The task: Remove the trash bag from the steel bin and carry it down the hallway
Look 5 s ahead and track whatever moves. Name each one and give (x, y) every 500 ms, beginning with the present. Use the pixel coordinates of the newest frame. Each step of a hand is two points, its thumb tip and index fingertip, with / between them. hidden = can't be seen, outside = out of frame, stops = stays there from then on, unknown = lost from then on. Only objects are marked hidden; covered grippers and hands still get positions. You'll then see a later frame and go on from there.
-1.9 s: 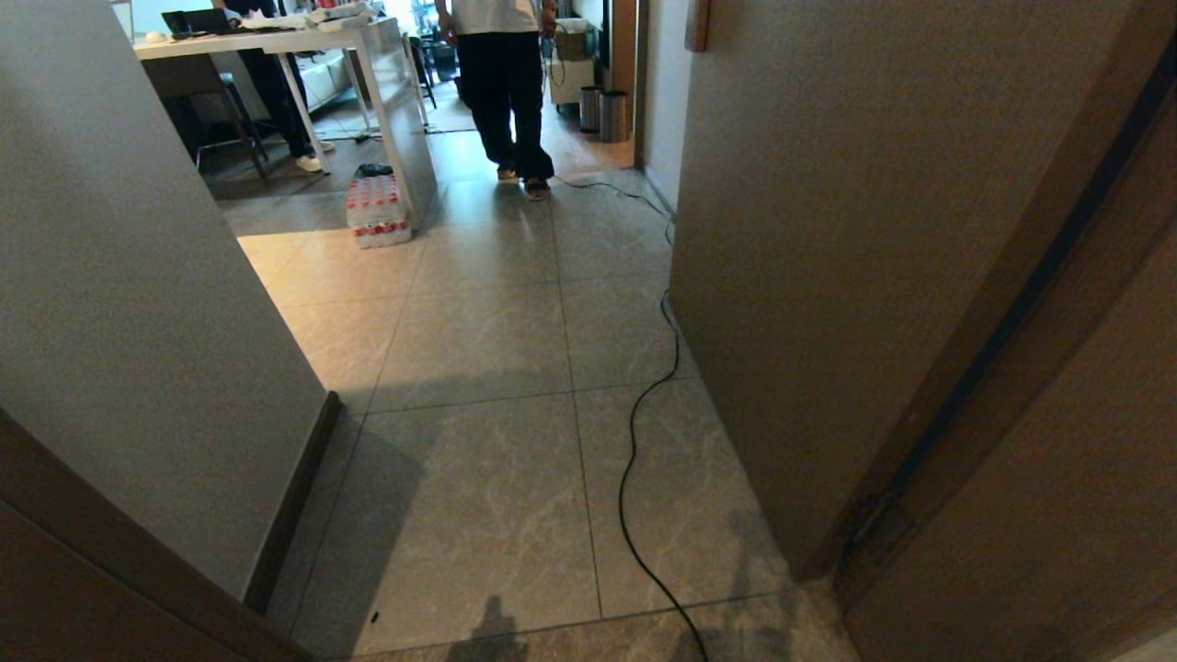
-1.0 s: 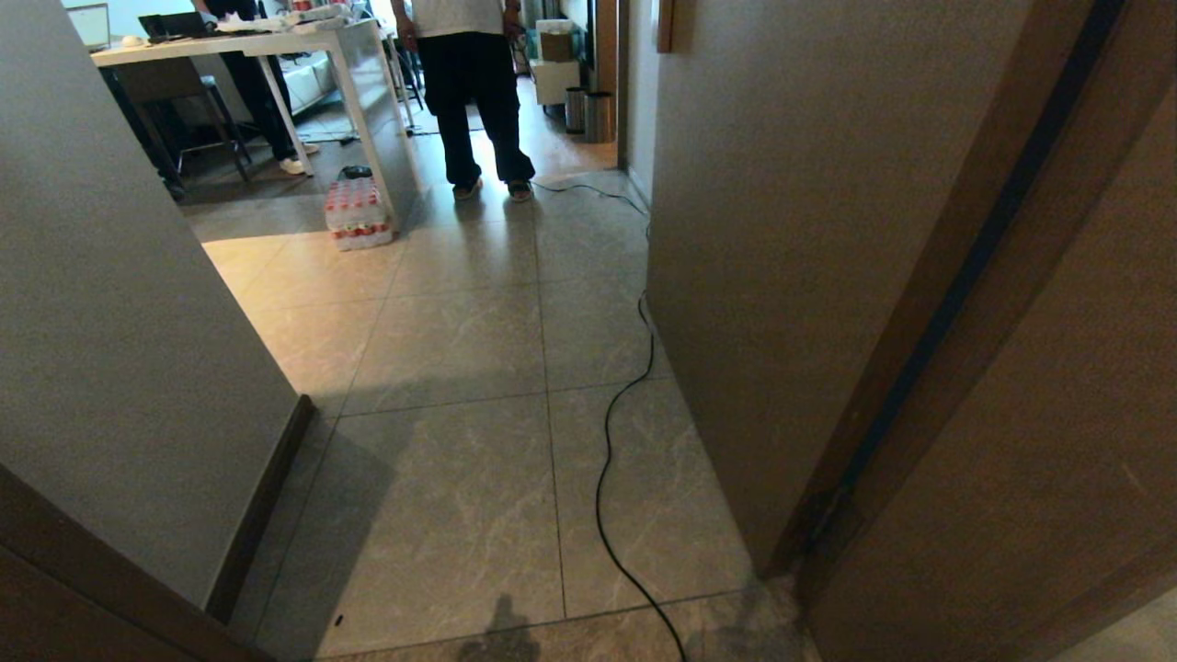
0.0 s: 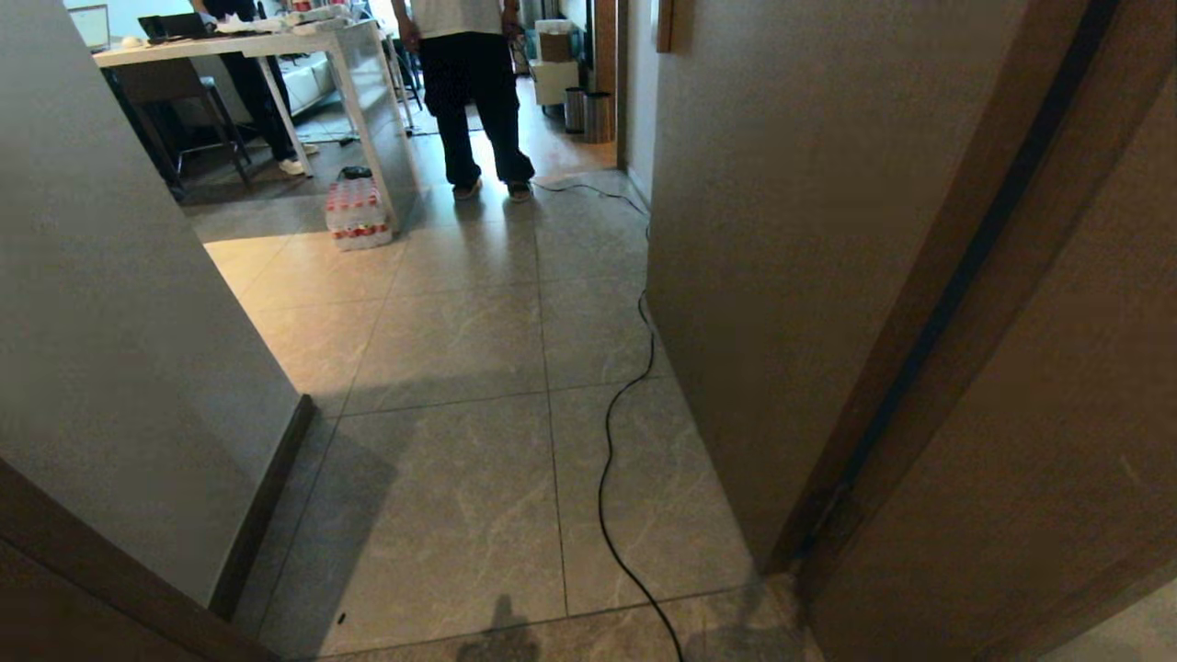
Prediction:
black cable: (633, 383) (661, 382) (666, 381) (666, 381) (665, 378) (664, 371) (667, 363) (669, 359) (674, 368) (683, 387) (691, 403)

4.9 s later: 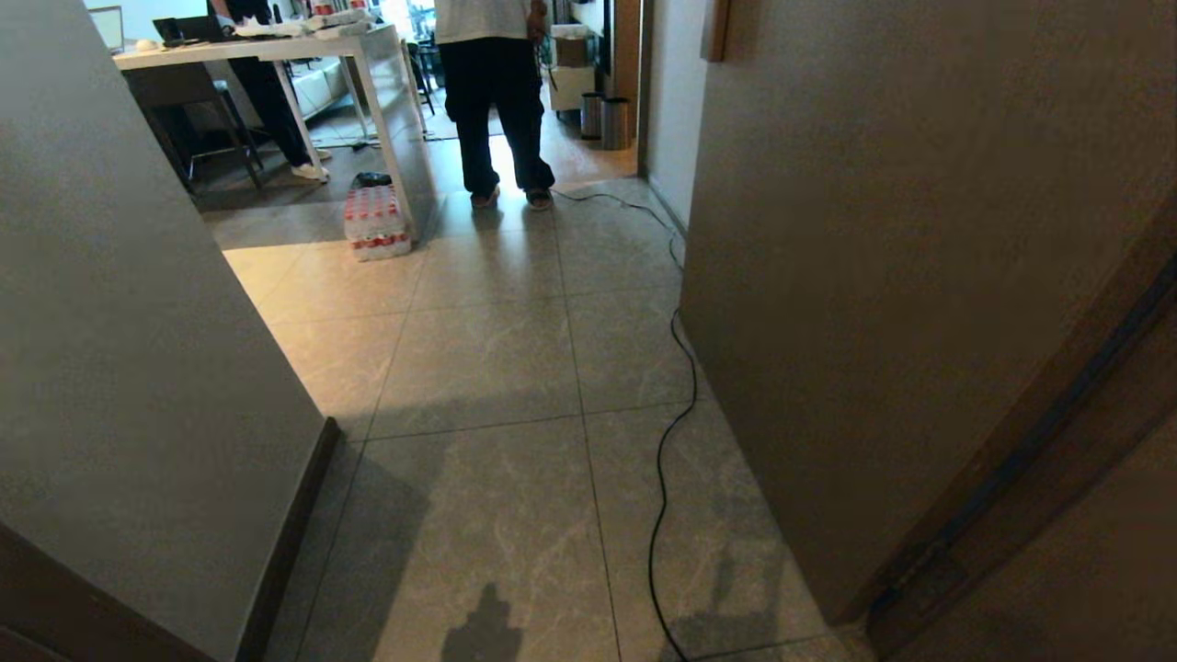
black cable: (691, 403) (691, 403) (691, 398) (688, 387) (686, 375) (680, 366) (680, 363) (680, 362) (690, 364) (703, 364) (712, 358)

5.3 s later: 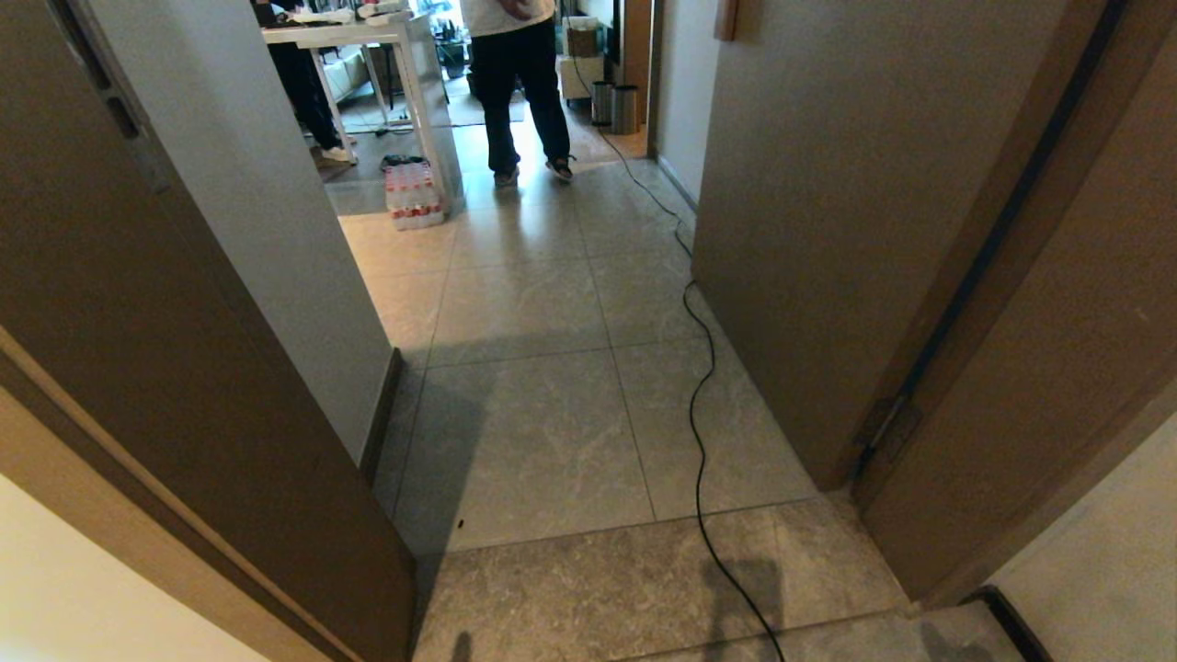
black cable: (712, 349) (710, 339) (716, 343) (722, 348) (693, 315) (816, 289) (758, 344) (635, 342) (512, 341) (556, 315) (745, 304)

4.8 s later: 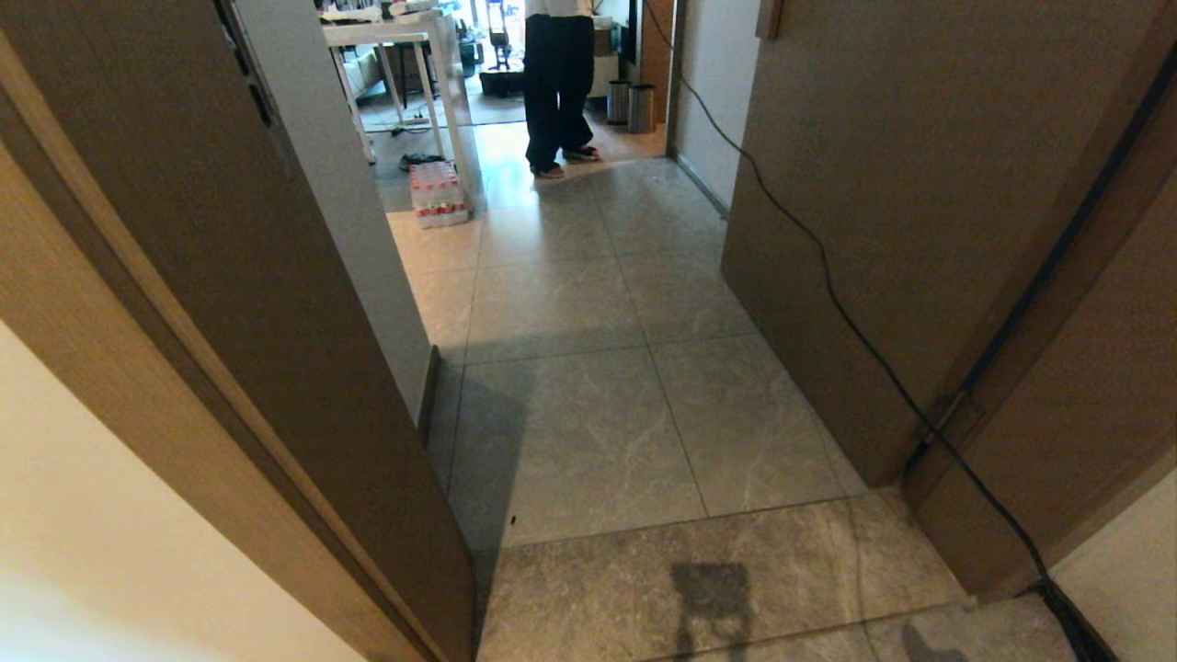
black cable: (829, 285) (617, 333) (682, 349) (829, 277) (526, 163) (450, 267) (401, 289) (356, 184) (686, 338) (502, 364) (555, 370)

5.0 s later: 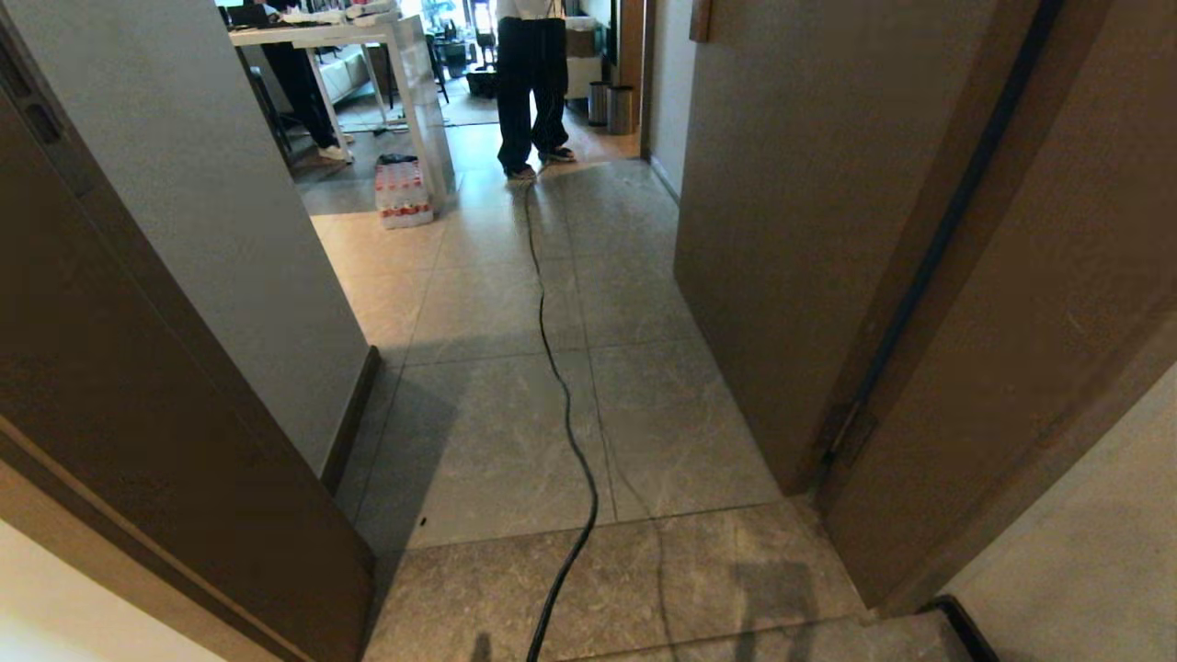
black cable: (555, 370) (625, 347) (546, 361) (548, 354) (548, 353) (541, 350) (550, 354) (548, 356) (600, 384) (718, 334) (914, 211)
human hand: outside outside outside outside outside outside outside (497, 537)/(543, 610) (596, 531)/(626, 575) (773, 449)/(751, 417) (943, 241)/(903, 215)

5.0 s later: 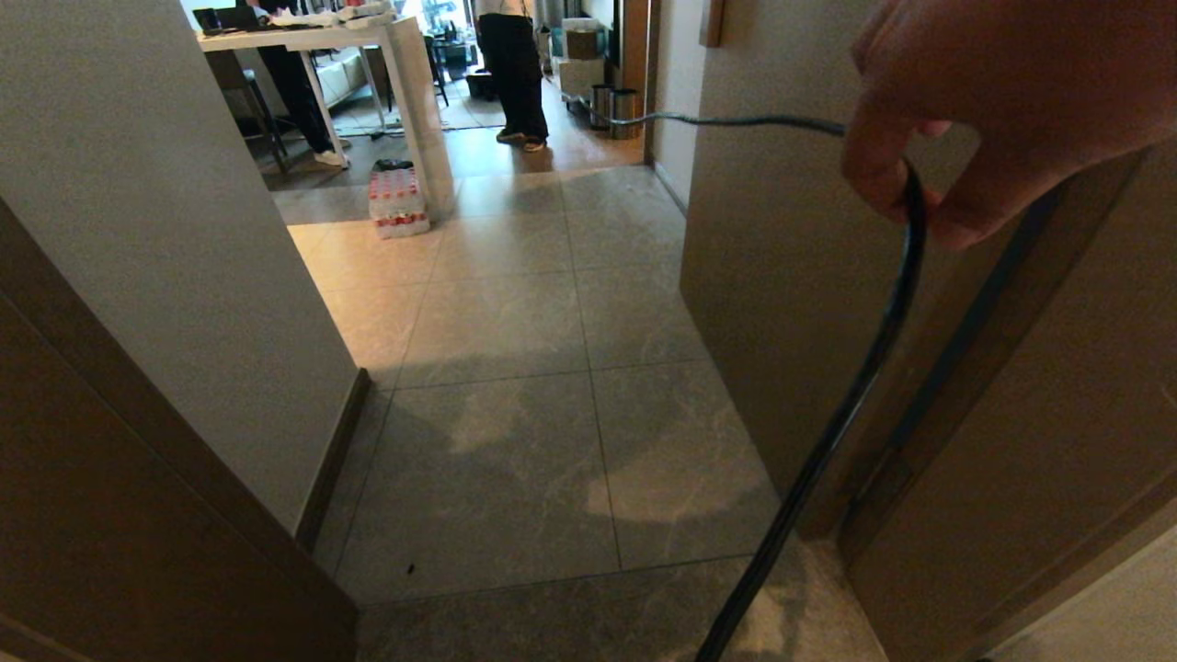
black cable: (914, 211) (807, 286) (726, 316) (647, 343) (586, 362) (578, 362) (582, 377) (613, 420) (618, 404) (624, 404) (649, 459)
human hand: (943, 241)/(903, 215) (826, 325)/(817, 274) outside outside outside outside outside outside outside (395, 533)/(456, 603) outside

